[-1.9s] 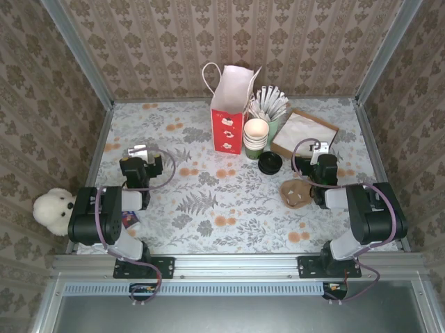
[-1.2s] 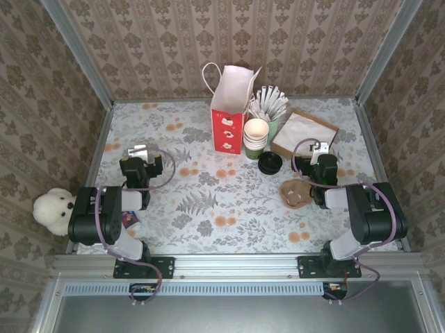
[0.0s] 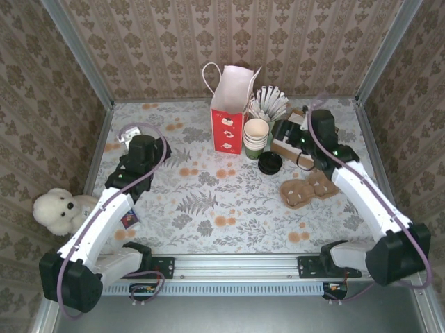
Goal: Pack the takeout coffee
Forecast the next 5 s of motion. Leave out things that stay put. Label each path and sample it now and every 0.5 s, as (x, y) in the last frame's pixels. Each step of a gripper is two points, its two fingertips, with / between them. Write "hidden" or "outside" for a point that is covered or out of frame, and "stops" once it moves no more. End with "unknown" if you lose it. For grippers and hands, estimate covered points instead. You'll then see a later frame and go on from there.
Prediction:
green paper cup: (256, 133) (256, 133) (256, 133) (255, 133) (256, 130) (258, 123) (240, 155) (223, 176) (221, 181) (227, 181) (230, 181)
robot's left gripper: (134, 154)/(159, 142) (144, 170)/(166, 156) (152, 168)/(173, 155) (155, 165)/(177, 154) (156, 165)/(177, 154) (155, 161)/(177, 150) (163, 161)/(183, 150) (163, 171)/(182, 159) (164, 185)/(185, 173) (178, 183)/(200, 173) (182, 180)/(204, 171)
robot's right gripper: (277, 126)/(296, 133) (265, 129)/(278, 132) (265, 128)/(272, 130) (268, 131)/(269, 131) (268, 127)/(269, 128) (272, 119)/(273, 119) (255, 149)/(256, 148) (232, 172)/(233, 172) (229, 173)/(230, 173) (240, 174)/(241, 174) (236, 175)/(248, 173)

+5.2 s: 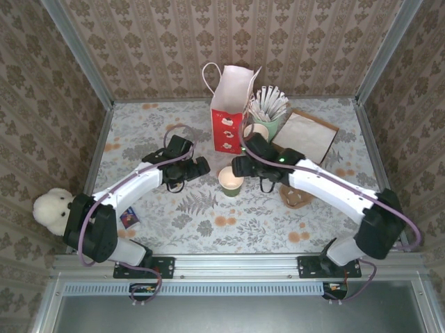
black plastic lid: hidden (271, 162) (271, 162) (271, 162) (271, 158) (274, 152) (264, 153) (246, 158) (238, 157) (238, 155) (238, 153)
robot's left gripper: (182, 180)/(204, 170) (181, 168)/(202, 157) (167, 173)/(187, 161) (165, 172)/(183, 159) (165, 173)/(183, 160) (167, 174)/(186, 162) (185, 162)/(204, 155) (213, 137)/(231, 143) (225, 137)/(238, 144) (226, 143)/(234, 148) (231, 144)/(232, 145)
robot's right gripper: (238, 166)/(257, 164) (278, 153)/(298, 165) (277, 156)/(283, 170) (272, 161)/(277, 173) (274, 166)/(275, 168) (279, 161)/(280, 163) (271, 156)/(272, 156) (253, 150)/(253, 149) (242, 144)/(243, 143) (239, 144)/(239, 143) (234, 146)/(245, 130)

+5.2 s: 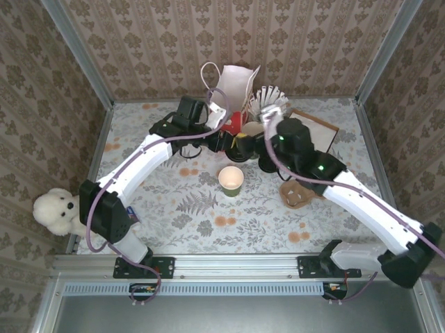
black plastic lid: (238, 152) (239, 127) (239, 113) (238, 115) (237, 116) (237, 116) (238, 117) (237, 115) (230, 119) (222, 128) (216, 137)
robot's left gripper: (233, 141)/(234, 142) (227, 120)/(229, 120) (229, 114)/(230, 114) (229, 115)/(230, 115) (228, 116)/(229, 116) (227, 116)/(228, 116) (225, 117)/(231, 118) (192, 114)/(209, 122) (174, 119)/(192, 121) (181, 129)/(195, 131) (188, 134)/(196, 134)
robot's right gripper: (241, 134)/(268, 122) (246, 125)/(265, 130) (237, 120)/(247, 123) (238, 120)/(245, 122) (236, 123)/(242, 125) (237, 121)/(240, 122) (238, 121)/(242, 120) (244, 115)/(248, 109) (232, 121)/(232, 116) (222, 125)/(220, 123) (215, 135)/(212, 133)

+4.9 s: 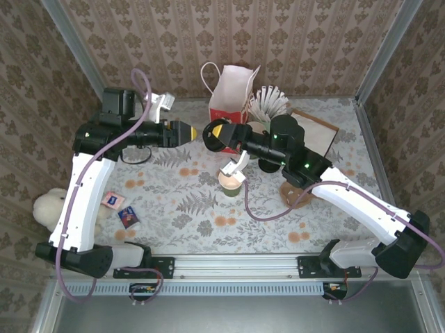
black plastic lid: (217, 135) (210, 146) (209, 149) (210, 149) (212, 148) (213, 151) (213, 155) (212, 159) (215, 164) (221, 169) (228, 174)
robot's left gripper: (187, 134)/(196, 134) (195, 139)/(202, 140) (196, 147)/(202, 149) (201, 148)/(204, 149) (202, 148)/(204, 148) (204, 148)/(204, 148) (194, 143)/(194, 143) (192, 160)/(192, 160) (211, 168)/(211, 168) (217, 173)/(217, 173) (219, 173)/(219, 173)
robot's right gripper: (216, 133)/(214, 131) (209, 145)/(207, 143) (209, 147)/(206, 146) (208, 148)/(206, 146) (209, 147)/(206, 145) (211, 149)/(207, 147) (217, 166)/(206, 141) (226, 155)/(251, 140) (248, 161)/(268, 169) (250, 169)/(267, 179) (246, 169)/(261, 180)

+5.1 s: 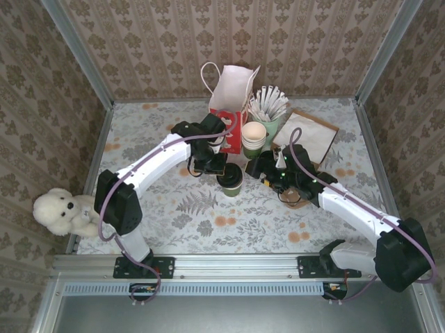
robot's right gripper: (246, 170)/(261, 180) (244, 173)/(260, 184) (243, 175)/(258, 186) (242, 175)/(257, 186) (245, 179)/(257, 189) (245, 181)/(257, 191) (244, 180)/(257, 190) (243, 180)/(256, 191) stops

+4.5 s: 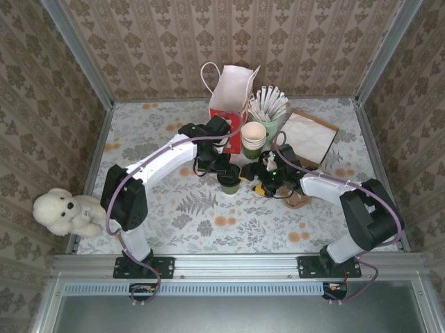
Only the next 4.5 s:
robot's right gripper: (239, 178)/(252, 190) (240, 179)/(255, 190) (241, 174)/(257, 185) (243, 173)/(260, 185) (244, 175)/(261, 187) (241, 170)/(258, 182) (236, 168)/(253, 180) (238, 169)/(255, 180) (243, 184)/(260, 187) (235, 192)/(253, 191)

